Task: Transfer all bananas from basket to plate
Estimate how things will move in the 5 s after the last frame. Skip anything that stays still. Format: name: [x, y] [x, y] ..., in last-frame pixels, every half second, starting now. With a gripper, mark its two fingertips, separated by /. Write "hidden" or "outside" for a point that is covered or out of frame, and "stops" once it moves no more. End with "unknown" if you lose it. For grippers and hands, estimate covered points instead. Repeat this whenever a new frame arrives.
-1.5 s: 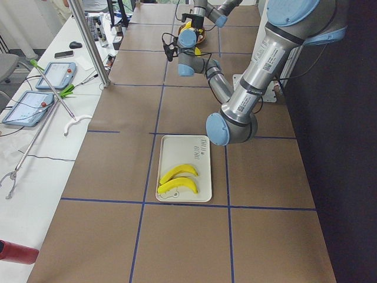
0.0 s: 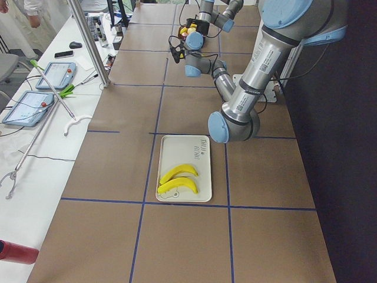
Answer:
yellow banana: [190, 54] [187, 63] [184, 73] [180, 99] [175, 125] [171, 152] [173, 156] [175, 159] [176, 162] stops
robot's left gripper: [185, 58]/[183, 53] [185, 60]/[183, 55] [181, 75]/[179, 70] [170, 98]/[167, 93] [169, 125]/[166, 121] [168, 156]/[165, 151] [168, 166]/[165, 161] [168, 165]/[160, 151] [168, 143]/[161, 127] [171, 136]/[166, 120] [172, 136]/[166, 120]
robot's right gripper: [197, 55]/[196, 56] [197, 51]/[194, 53] [190, 44]/[189, 45] [182, 40]/[182, 37] [181, 35]/[180, 30] [181, 28]/[180, 24] [181, 27]/[180, 23] [181, 25]/[180, 21] [183, 19]/[181, 13] [188, 15]/[186, 8] [191, 21]/[189, 13]

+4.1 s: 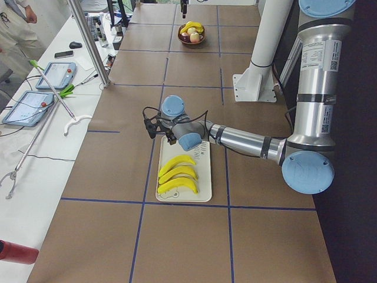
robot's left gripper: [169, 141]/[162, 125] [171, 136]/[166, 120] [172, 136]/[166, 120] [172, 136]/[167, 120] [173, 136]/[167, 121] [173, 136]/[167, 121] [173, 137]/[167, 121] [173, 137]/[167, 121] [173, 137]/[167, 121] [173, 136]/[168, 121] [173, 133]/[168, 118]
robot's right gripper: [183, 18]/[182, 12] [188, 16]/[186, 8] [191, 21]/[190, 13] [193, 25]/[191, 17] [194, 27]/[192, 19] [195, 28]/[193, 21] stops

